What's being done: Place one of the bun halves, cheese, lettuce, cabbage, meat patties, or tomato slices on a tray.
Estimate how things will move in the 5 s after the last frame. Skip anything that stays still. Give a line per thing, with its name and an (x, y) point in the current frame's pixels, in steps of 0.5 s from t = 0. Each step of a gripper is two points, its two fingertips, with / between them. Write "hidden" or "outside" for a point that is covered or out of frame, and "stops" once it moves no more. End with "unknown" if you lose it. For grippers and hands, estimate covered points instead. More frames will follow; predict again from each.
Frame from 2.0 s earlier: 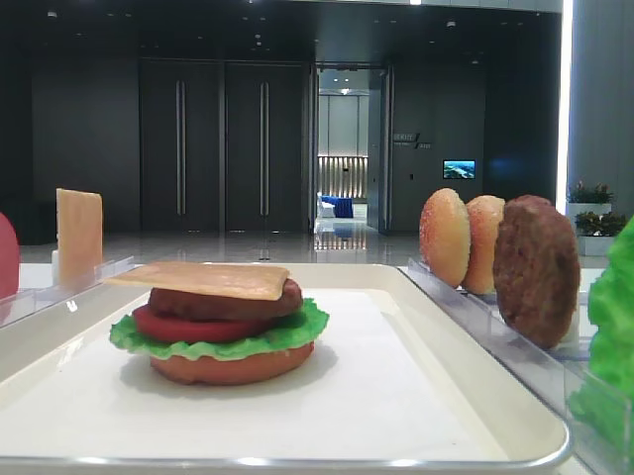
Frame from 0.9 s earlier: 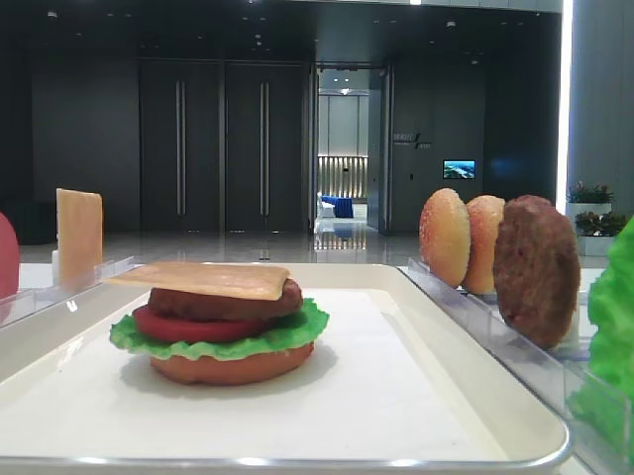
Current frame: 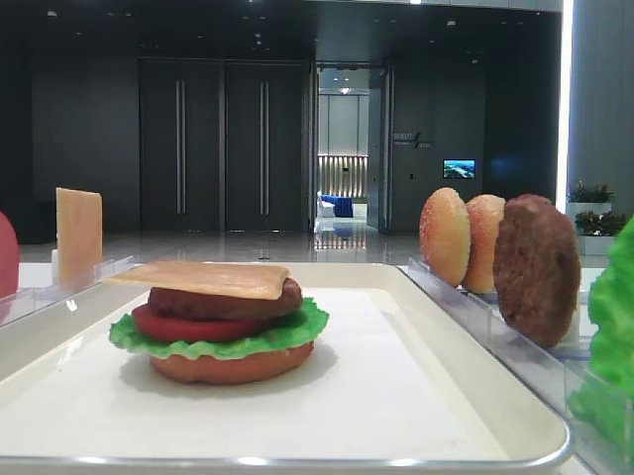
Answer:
sesame top bun: (445, 238) (445, 238) (445, 238) (445, 238) (445, 238) (445, 238) (444, 238) (438, 227) (436, 192) (429, 165) (395, 182)
robot's right gripper: outside outside (496, 120)/(554, 121) (402, 134)/(458, 140) (414, 173)/(468, 174) (399, 198)/(450, 200) (404, 230)/(448, 231) (423, 230)/(442, 230) (411, 180)/(431, 182) (425, 129)/(448, 131) (361, 127)/(393, 133)

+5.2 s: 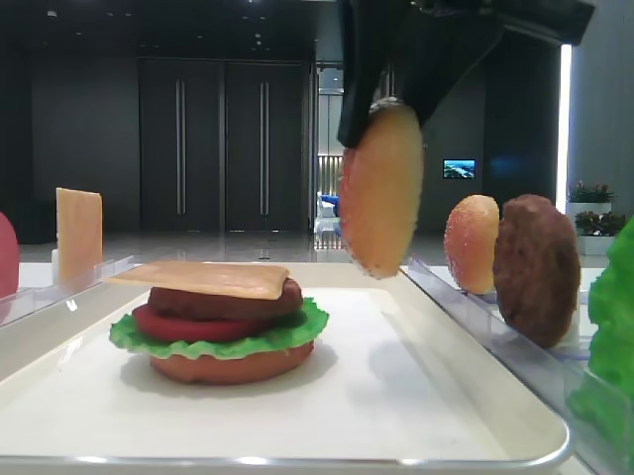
sesame top bun: (381, 189) (273, 125) (204, 63) (198, 123) (193, 183) (209, 215) (229, 235) (236, 252) stops
robot's right gripper: (335, 155)/(369, 163) (140, 20)/(172, 50) (195, 19)/(218, 51) (178, 171)/(203, 195) (180, 173)/(204, 197) (176, 176)/(238, 229) (188, 203)/(273, 263) (242, 212)/(320, 266) (223, 148)/(299, 209) (339, 103)/(412, 128) outside

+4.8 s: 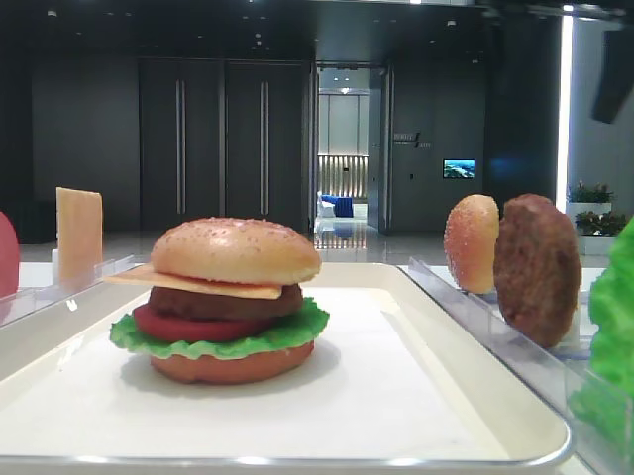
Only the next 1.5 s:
robot's right gripper: (532, 120)/(606, 125) outside outside outside

